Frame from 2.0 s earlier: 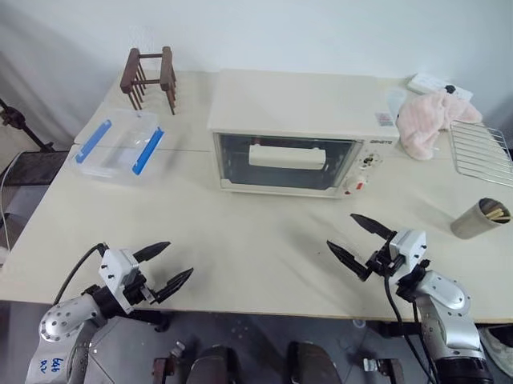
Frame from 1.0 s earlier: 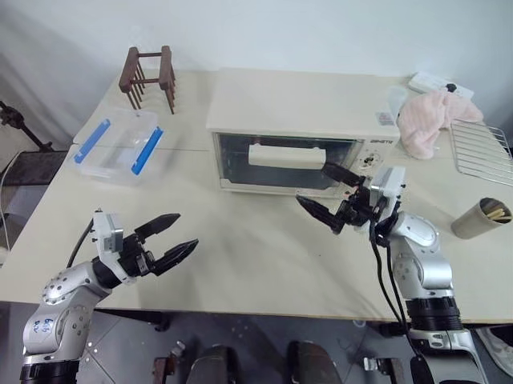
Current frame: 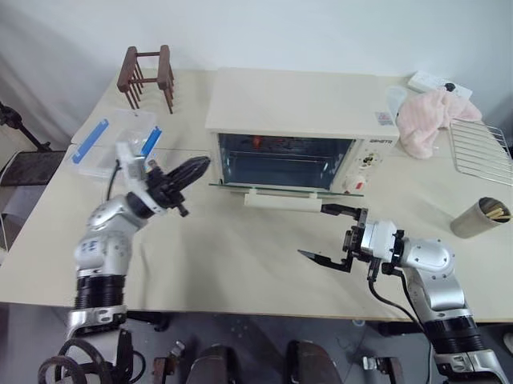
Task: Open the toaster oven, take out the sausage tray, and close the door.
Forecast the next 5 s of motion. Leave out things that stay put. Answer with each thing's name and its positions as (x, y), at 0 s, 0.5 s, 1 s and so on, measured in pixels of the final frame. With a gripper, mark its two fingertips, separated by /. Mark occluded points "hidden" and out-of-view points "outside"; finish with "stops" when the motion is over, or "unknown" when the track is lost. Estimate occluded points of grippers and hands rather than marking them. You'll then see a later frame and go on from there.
glass oven door with white handle: (284, 190) (283, 206) (280, 221) (277, 224) (275, 224) (275, 224) (271, 223) (273, 223) (280, 222) stops
ridged metal baking tray: (283, 139) (286, 139) (286, 139) (282, 139) (281, 139) (281, 139) (274, 140) (274, 160) (283, 194) stops
red sausage: (256, 138) (260, 138) (259, 138) (255, 138) (253, 138) (253, 138) (247, 138) (249, 156) (258, 187) (257, 192) (254, 193)
left gripper: (207, 157)/(210, 160) (236, 186)/(238, 189) (238, 211)/(241, 218) (216, 210)/(227, 223) (179, 198)/(204, 220) (188, 194)/(212, 216) (197, 181)/(222, 204) (194, 179)/(217, 200) (200, 191)/(219, 210) (216, 192)/(227, 206) (232, 193)/(236, 202)
right gripper: (318, 208)/(297, 250) (350, 221)/(327, 260) (376, 202)/(350, 239) (335, 152)/(308, 183) (301, 142)/(273, 152) (280, 146)/(278, 152) (273, 147)/(273, 152) (274, 178)/(277, 184) (286, 210)/(289, 218) (286, 213)/(290, 220) (284, 214)/(287, 221)

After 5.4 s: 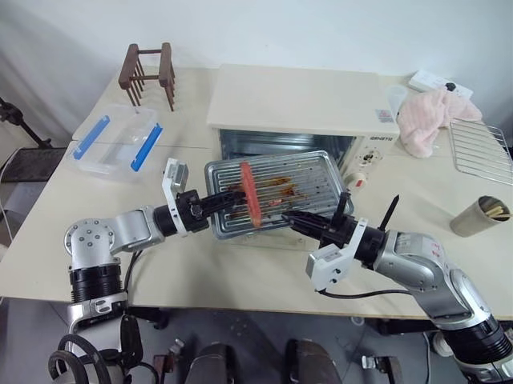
glass oven door with white handle: (280, 222) (281, 222) (278, 221) (277, 221) (279, 216) (285, 181) (295, 159) (304, 161) (312, 163) (319, 168) (320, 169)
ridged metal baking tray: (277, 194) (250, 204) (190, 220) (141, 234) (122, 230) (131, 233) (175, 236) (243, 233) (281, 243) (301, 255) (304, 263)
red sausage: (251, 194) (230, 206) (177, 224) (133, 239) (114, 241) (121, 247) (159, 247) (216, 239) (253, 241) (274, 249) (289, 259)
left gripper: (245, 194)/(243, 198) (224, 205)/(222, 210) (166, 228)/(166, 234) (123, 249)/(124, 255) (108, 248)/(110, 254) (118, 250)/(119, 256) (154, 249)/(155, 254) (211, 238)/(210, 244) (248, 239)/(246, 244) (270, 244)/(267, 248) (277, 247)/(274, 252)
right gripper: (281, 214)/(285, 221) (300, 197)/(293, 229) (350, 199)/(336, 226) (351, 233)/(348, 241) (334, 235)/(334, 238) (345, 190)/(344, 194) (369, 176)/(364, 188) (392, 230)/(377, 263) (412, 264)/(391, 303) (420, 273)/(396, 311) (421, 268)/(396, 306)

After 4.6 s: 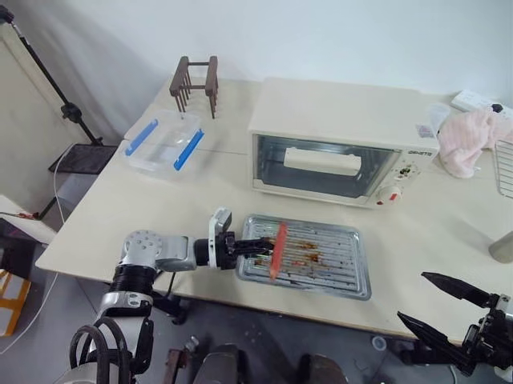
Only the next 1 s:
glass oven door with white handle: (321, 169) (319, 169) (299, 165)
ridged metal baking tray: (305, 257) (304, 264) (288, 263)
red sausage: (278, 250) (291, 262) (322, 268)
left gripper: (274, 245)/(271, 250) (278, 248)/(274, 252) (258, 249)/(251, 255)
right gripper: (421, 274)/(397, 312) (421, 266)/(396, 305) (420, 260)/(395, 299)

